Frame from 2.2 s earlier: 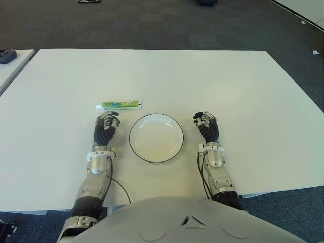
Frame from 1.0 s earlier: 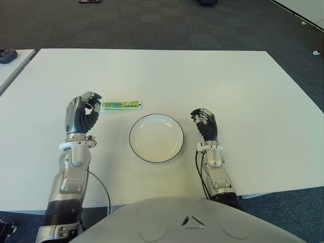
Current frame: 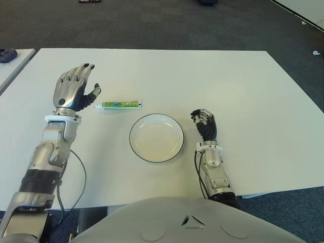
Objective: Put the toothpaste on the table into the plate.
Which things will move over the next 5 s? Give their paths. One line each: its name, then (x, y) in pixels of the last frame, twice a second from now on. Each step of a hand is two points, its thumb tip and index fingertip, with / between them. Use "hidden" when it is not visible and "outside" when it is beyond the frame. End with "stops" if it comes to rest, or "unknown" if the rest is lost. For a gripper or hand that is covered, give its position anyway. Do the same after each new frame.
left robot hand: (97, 85)/(94, 66) (103, 93)/(103, 76) (110, 101)/(112, 86) (116, 109)/(120, 97) (118, 112)/(122, 101) (119, 111)/(122, 101) (120, 111)/(123, 101) (121, 110)/(124, 100) (121, 110)/(125, 99) (120, 109)/(125, 99) (120, 106)/(125, 99)
right robot hand: (196, 117)/(191, 114) (197, 117)/(192, 114) (198, 117)/(193, 114) (198, 117)/(194, 114) (199, 117)/(194, 114) (200, 118)/(195, 115) (201, 119)/(196, 116) (202, 120)/(197, 117) stops

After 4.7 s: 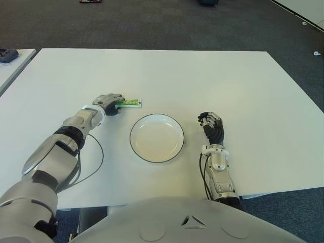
green toothpaste tube: (119, 104) (118, 102) (118, 103) (118, 103) (118, 104) (119, 104) (121, 108) (123, 111) stops
left robot hand: (120, 109)/(125, 100) (119, 105)/(125, 98) (120, 104)/(125, 99) (120, 104)/(125, 99) (120, 104)/(125, 100) (122, 102)/(126, 99) (126, 94)/(131, 93) (130, 86)/(136, 86) (137, 89)/(144, 90) (142, 98)/(149, 98) (134, 105)/(140, 99)

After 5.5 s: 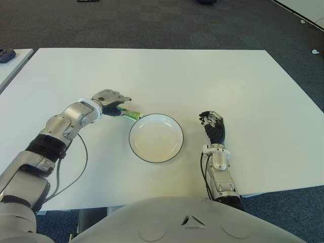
left robot hand: (126, 111)/(131, 100) (124, 117)/(129, 105) (123, 120)/(128, 108) (124, 120)/(129, 109) (126, 121)/(130, 110) (128, 118)/(131, 108) (131, 116)/(132, 106) (129, 114)/(132, 105) (127, 112)/(132, 105) stops

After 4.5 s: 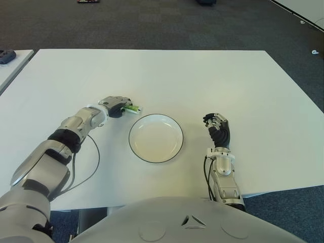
left robot hand: (125, 110)/(132, 104) (125, 110)/(132, 104) (126, 110)/(132, 104) (126, 110)/(133, 104) (126, 110)/(133, 104) (126, 110)/(132, 104) (125, 109)/(131, 103) (121, 101)/(128, 95) (118, 86)/(126, 81) (116, 76)/(124, 71) (116, 77)/(125, 73)

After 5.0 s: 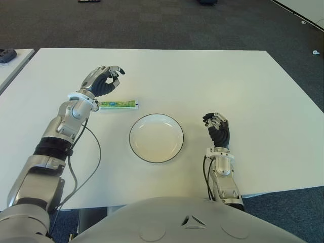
green toothpaste tube: (116, 105) (116, 105) (116, 105) (116, 105) (116, 105) (116, 105) (117, 105) (118, 105) (124, 104) stops
left robot hand: (116, 77)/(125, 73) (116, 94)/(115, 88) (110, 101)/(110, 93) (104, 109)/(105, 99) (103, 111)/(105, 100) (103, 111)/(105, 100) (105, 111)/(107, 100) (105, 110)/(108, 99) (112, 107)/(116, 99) (114, 106)/(119, 99) (114, 105)/(119, 99)

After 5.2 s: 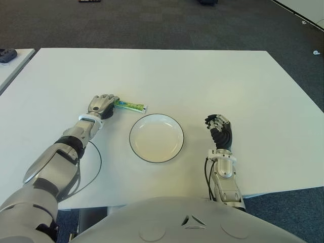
left robot hand: (114, 105)/(119, 99) (115, 102)/(120, 96) (112, 90)/(117, 85) (112, 82)/(119, 78) (116, 83)/(122, 79) (122, 95)/(126, 88) (123, 107)/(125, 96) (124, 110)/(127, 100) (124, 110)/(128, 100) (125, 110)/(129, 100) (124, 108)/(129, 98)

